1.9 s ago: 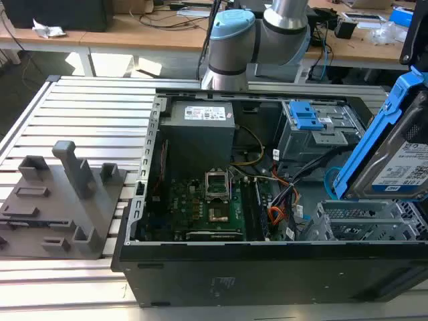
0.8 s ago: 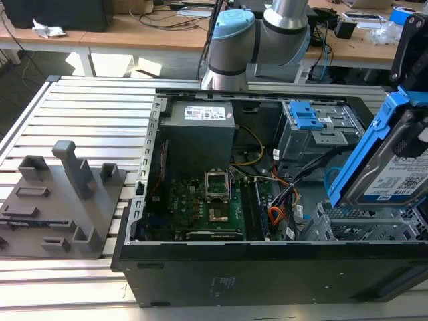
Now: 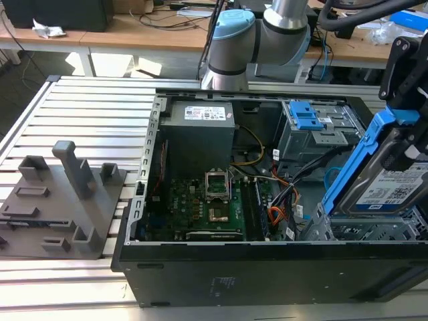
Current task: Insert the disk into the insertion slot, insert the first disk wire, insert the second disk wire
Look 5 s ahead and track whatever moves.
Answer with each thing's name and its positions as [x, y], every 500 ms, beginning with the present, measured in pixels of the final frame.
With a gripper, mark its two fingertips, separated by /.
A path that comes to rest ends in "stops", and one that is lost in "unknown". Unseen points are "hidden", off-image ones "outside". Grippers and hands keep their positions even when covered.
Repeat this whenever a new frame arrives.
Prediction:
hard disk in blue caddy: [393, 165] [389, 158] [388, 155] [387, 157] [389, 163] [390, 167] [386, 173] [383, 177] [380, 182] [377, 185] [373, 191]
gripper: [378, 145]/[390, 163] [374, 137]/[385, 154] [373, 134]/[384, 150] [370, 140]/[381, 156] [376, 145]/[387, 161] [376, 148]/[387, 165] [372, 155]/[382, 171] [369, 159]/[379, 176] [366, 164]/[375, 180] [364, 166]/[373, 183] [364, 167]/[373, 183]

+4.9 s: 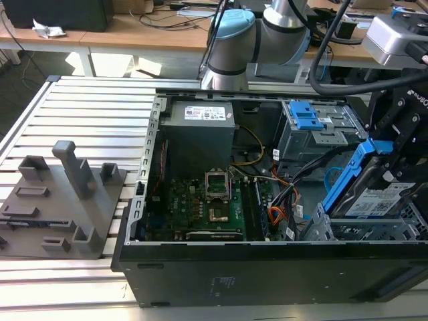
hard disk in blue caddy: [377, 186] [360, 213] [350, 229] stops
gripper: [364, 167]/[373, 183] [363, 166]/[373, 183] [364, 168]/[372, 182] [368, 175]/[368, 175] [367, 175]/[368, 175] [370, 176]/[370, 176] [366, 183]/[366, 183] [362, 188]/[362, 188] [359, 192]/[359, 192] [355, 197]/[355, 197] [354, 198]/[354, 198]

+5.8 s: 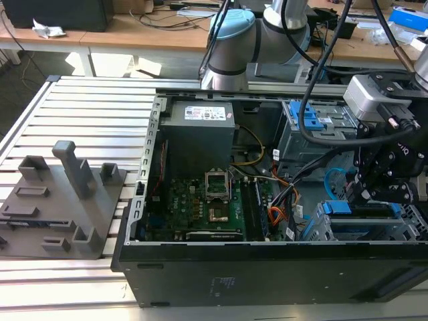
gripper: [354, 198]/[354, 199] [354, 198]/[354, 199] [361, 198]/[361, 199] [367, 197]/[367, 197] [370, 194]/[370, 194] [368, 188]/[368, 189] [364, 179]/[364, 179] [366, 173]/[366, 173] [365, 166]/[365, 167] [364, 166]/[365, 167] [362, 162]/[368, 172]

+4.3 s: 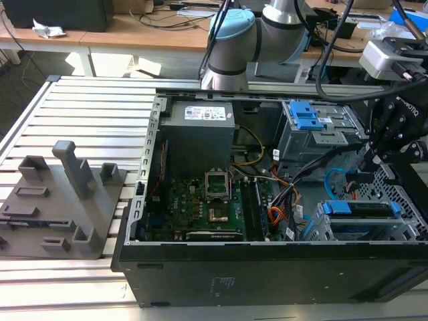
gripper: [365, 166]/[365, 167] [362, 162]/[368, 172] [362, 162]/[367, 172] [362, 162]/[366, 172] [361, 163]/[366, 173] [360, 165]/[364, 175] [358, 168]/[362, 178] [356, 171]/[360, 181] stops

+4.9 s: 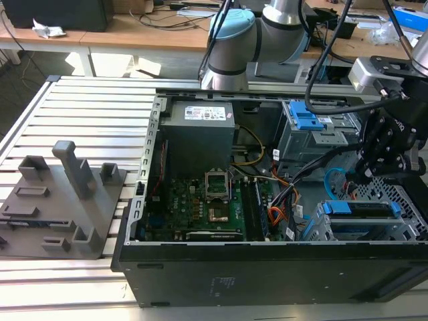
multicoloured power wire with black connector: [353, 183] [355, 184] [355, 184] [355, 182] [355, 181] [358, 181] [362, 184] [366, 189] [365, 191] stops
gripper: [357, 174]/[359, 179] [356, 172]/[360, 182] [360, 166]/[365, 178] [360, 167]/[364, 176] [362, 170]/[363, 173] [367, 170]/[368, 173] [373, 177]/[374, 180] [377, 184]/[378, 187] [375, 189]/[376, 192] stops

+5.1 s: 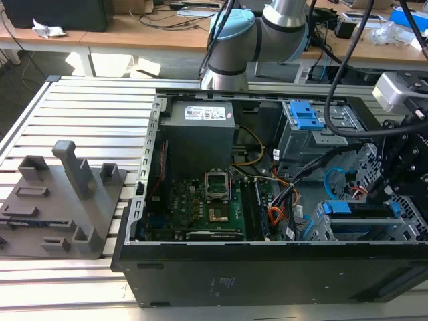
gripper: [375, 192]/[377, 195] [376, 194]/[378, 198] [376, 195]/[377, 198] [376, 196]/[378, 199] [377, 198]/[379, 202] [377, 198]/[379, 201] [377, 197]/[379, 200] [377, 197]/[379, 200] [378, 192]/[382, 200] [387, 183]/[390, 188] [394, 179]/[394, 179]

